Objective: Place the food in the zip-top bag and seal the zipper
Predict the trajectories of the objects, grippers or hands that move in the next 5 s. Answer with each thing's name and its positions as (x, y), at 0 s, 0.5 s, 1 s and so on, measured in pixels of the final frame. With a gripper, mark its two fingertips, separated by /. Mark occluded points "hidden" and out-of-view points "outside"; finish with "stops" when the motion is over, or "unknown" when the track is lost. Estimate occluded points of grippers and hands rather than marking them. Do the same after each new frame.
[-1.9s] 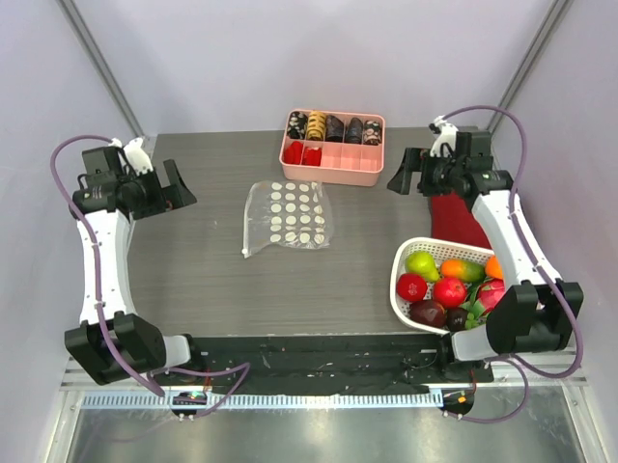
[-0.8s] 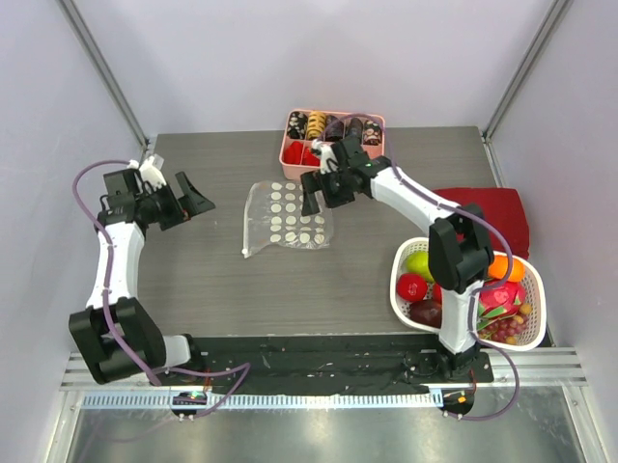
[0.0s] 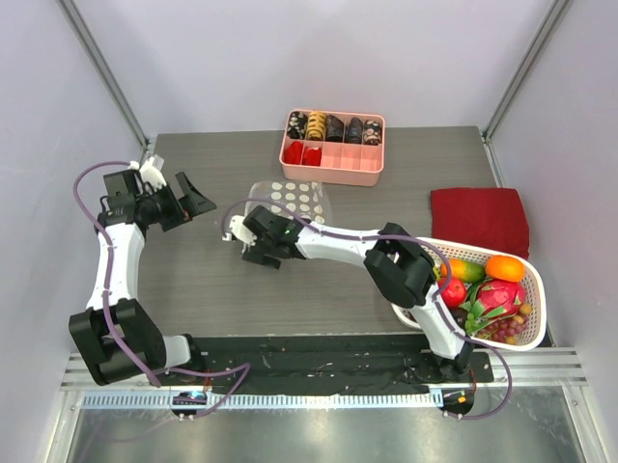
clear polka-dot zip-top bag: (288, 217) (294, 210) (304, 197) (288, 206) (281, 213) (283, 214) (284, 213) (284, 213) (283, 216) (280, 223) (271, 229)
left gripper: (216, 207)/(192, 220) (202, 186)/(181, 203) (218, 175)/(205, 195) (246, 192)/(238, 206) (255, 205)/(251, 212) (256, 213)/(254, 216) (255, 215)/(254, 218) (256, 219)/(255, 222) (253, 217)/(252, 220) stops
right gripper: (243, 258)/(278, 267) (269, 235)/(274, 238) (308, 215)/(311, 218) (312, 223)/(315, 227) (309, 226)/(312, 231) (308, 224)/(311, 229) (308, 224)/(311, 229) (308, 225)/(311, 229) (309, 232)/(312, 236) (308, 238)/(311, 243) (311, 234)/(301, 272)

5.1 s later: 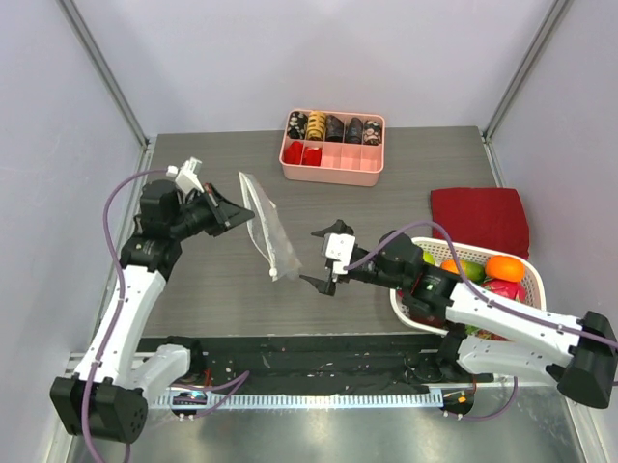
clear polka-dot zip-top bag: (269, 230) (295, 247) (304, 245) (307, 239) (307, 246) (304, 247) (299, 250) (292, 252) (287, 253) stops
left gripper: (254, 213)/(253, 216) (287, 231)/(285, 233) (309, 225)/(307, 227) (308, 219)/(305, 221) (282, 226)/(279, 228) (287, 236)/(284, 238) (292, 236)/(289, 238) (294, 238)/(292, 239) stops
right gripper: (312, 233)/(300, 276) (303, 227)/(322, 245) (315, 218)/(331, 229) (339, 223)/(344, 229) (345, 227)/(348, 231) (332, 225)/(338, 229) (341, 232)/(361, 247) (367, 269)/(399, 287) (382, 290)/(421, 308) (385, 293)/(422, 309) (388, 288)/(420, 304)

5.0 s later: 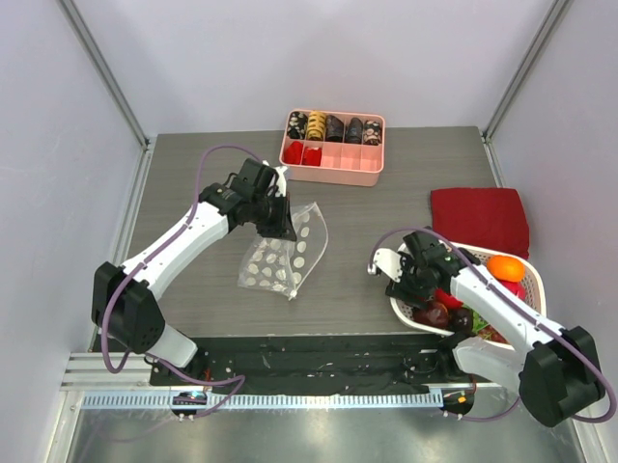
clear polka-dot zip-top bag: (285, 253) (294, 254) (322, 256) (317, 254) (319, 250) (330, 246) (333, 243) (331, 237) (329, 234) stops
red pomegranate: hidden (397, 235) (335, 206) (335, 223) (331, 242) (322, 263) (324, 261) (337, 252) (340, 248) (332, 247) (331, 248)
left gripper: (296, 239)/(294, 241) (303, 237)/(301, 239) (319, 229)/(317, 231) (318, 227)/(316, 229) (319, 224)/(317, 227) (320, 222)/(318, 225) (312, 225)/(310, 228) (305, 225)/(302, 227) stops
right gripper: (388, 293)/(421, 308) (383, 243)/(413, 267) (330, 226)/(362, 242) (331, 241)/(357, 257) (334, 242)/(355, 258) (342, 228)/(360, 244) (364, 225)/(380, 237) (370, 229)/(389, 243) (380, 253)/(406, 277) (388, 259)/(418, 287) (392, 262)/(421, 289)

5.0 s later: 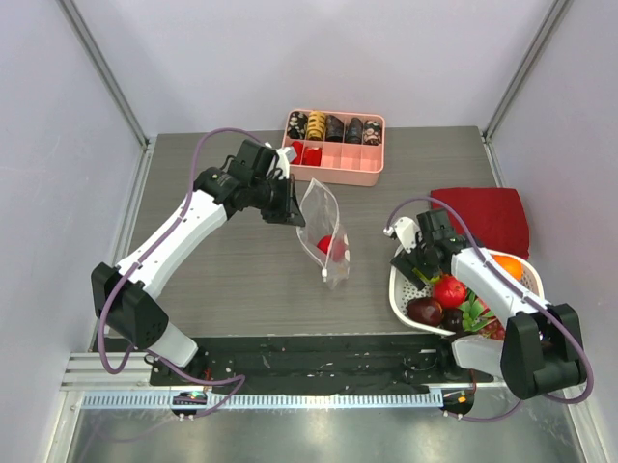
green pear: (423, 268) (411, 233) (356, 214) (324, 212) (332, 241) (338, 263) stops
dark maroon apple: (424, 311) (422, 310) (422, 310) (422, 310) (422, 310) (422, 310) (422, 310) (423, 311) (415, 290) (407, 269) (410, 270)
right gripper: (392, 262)/(421, 289) (399, 226)/(420, 259) (350, 223)/(375, 246) (329, 229)/(358, 247) (357, 252)/(387, 274) (381, 273)/(413, 298) (390, 288)/(428, 312) (388, 298)/(428, 320) (389, 277)/(425, 300) (389, 253)/(424, 277) (390, 258)/(425, 283)

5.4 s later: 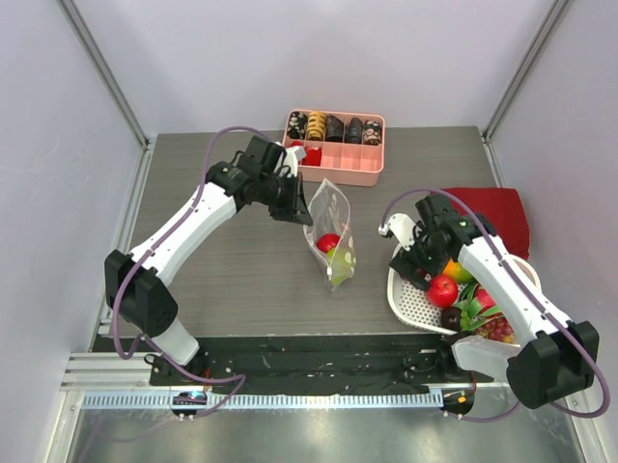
dark maroon apple: (413, 271) (411, 271) (410, 273) hidden (332, 200) (329, 220) stops
bright red apple: (441, 290) (442, 290) (442, 290) (440, 290) (440, 290) (440, 290) (440, 290) (431, 292) (421, 294) (422, 294) (398, 242)
orange: hidden hidden (494, 267) (491, 267) hidden (491, 267) hidden hidden hidden (461, 272) (451, 278)
orange-green mango: (457, 269) hidden hidden (451, 268) (451, 268) (451, 268) (451, 268) hidden hidden (424, 263) (424, 263)
right gripper: (390, 264)/(425, 290) (384, 266)/(417, 292) (384, 260)/(414, 287) (360, 217)/(388, 242) (326, 221)/(350, 236) (356, 226)/(377, 243) (394, 262)/(424, 287) (404, 283)/(438, 309) (403, 289)/(436, 314) (397, 281)/(425, 309) (381, 242)/(409, 264)

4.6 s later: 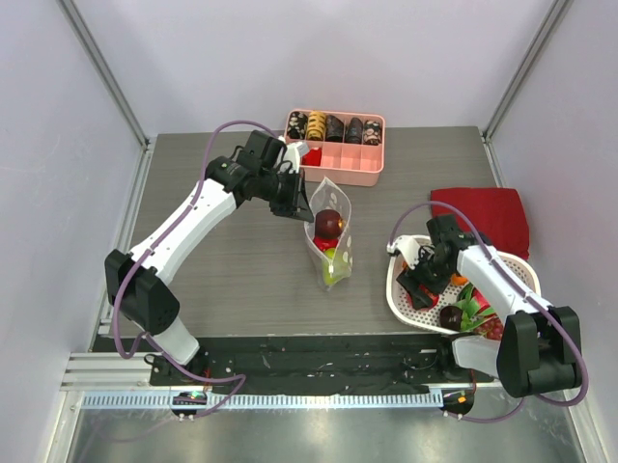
bright red apple: (422, 294) (387, 219) (333, 197) (330, 228) (334, 241) stops
orange: (460, 272) (447, 280) (450, 283) (447, 285) (442, 289) (441, 290) (442, 290) (443, 291) (443, 288) (387, 190) (322, 206)
right gripper: (398, 280)/(422, 309) (374, 226)/(403, 245) (329, 212)/(359, 222) (343, 235)/(368, 250) (399, 236)/(423, 267) (414, 275)/(449, 304) (419, 279)/(456, 305) (409, 276)/(442, 303) (411, 271)/(444, 299) (376, 206)/(407, 222) (319, 225)/(350, 236)

